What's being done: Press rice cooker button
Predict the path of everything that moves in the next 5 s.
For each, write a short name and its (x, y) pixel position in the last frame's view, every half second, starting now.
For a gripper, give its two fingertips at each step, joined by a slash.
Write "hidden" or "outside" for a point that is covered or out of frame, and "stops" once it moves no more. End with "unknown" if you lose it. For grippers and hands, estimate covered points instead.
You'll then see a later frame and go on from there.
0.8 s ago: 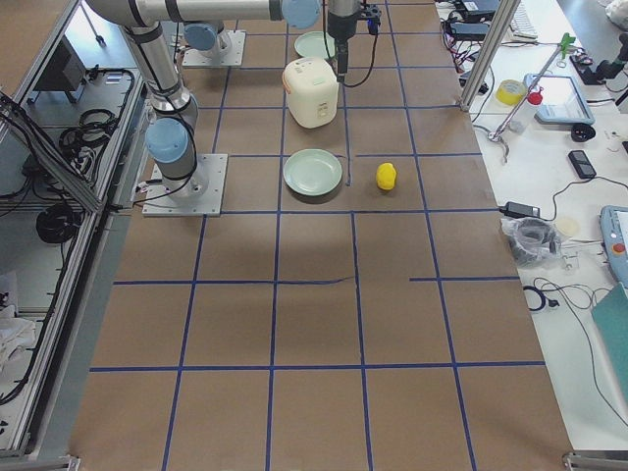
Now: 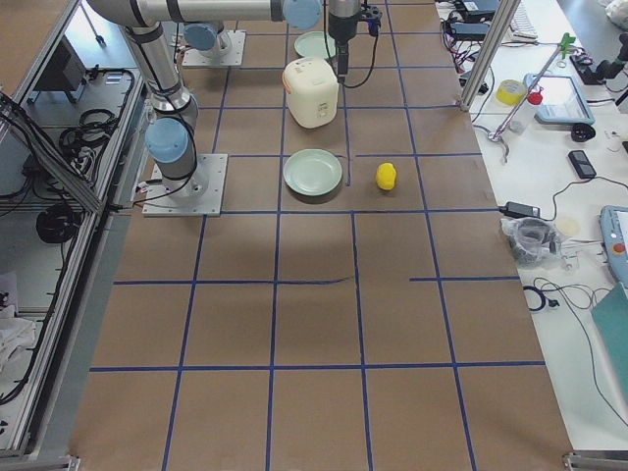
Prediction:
black robot gripper: (341, 81)/(342, 81) (340, 81)/(342, 81) (337, 81)/(339, 81) (334, 78)/(336, 78) (330, 73)/(332, 73) (327, 69)/(329, 69) (323, 73)/(325, 73) (320, 80)/(322, 80) (319, 82)/(321, 82) (319, 81)/(321, 81) (321, 75)/(323, 75)

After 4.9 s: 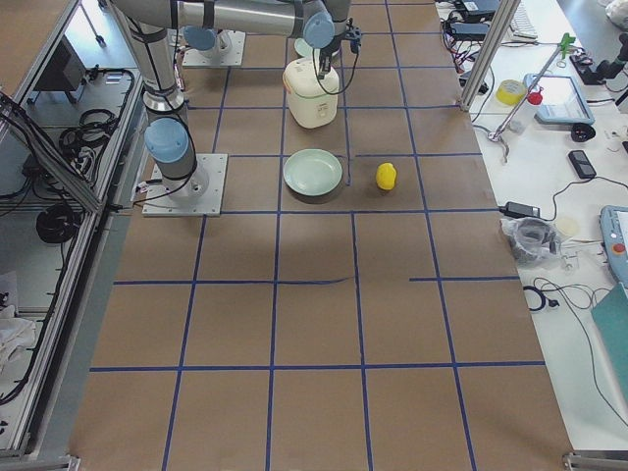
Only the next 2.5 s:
cream rice cooker lid: (311, 75) (311, 52) (308, 46) (305, 42) stops
black robot gripper: (320, 80)/(322, 80) (328, 52)/(330, 52) (337, 57)/(339, 57) (347, 66)/(349, 66) (354, 73)/(355, 73) (354, 78)/(356, 78)

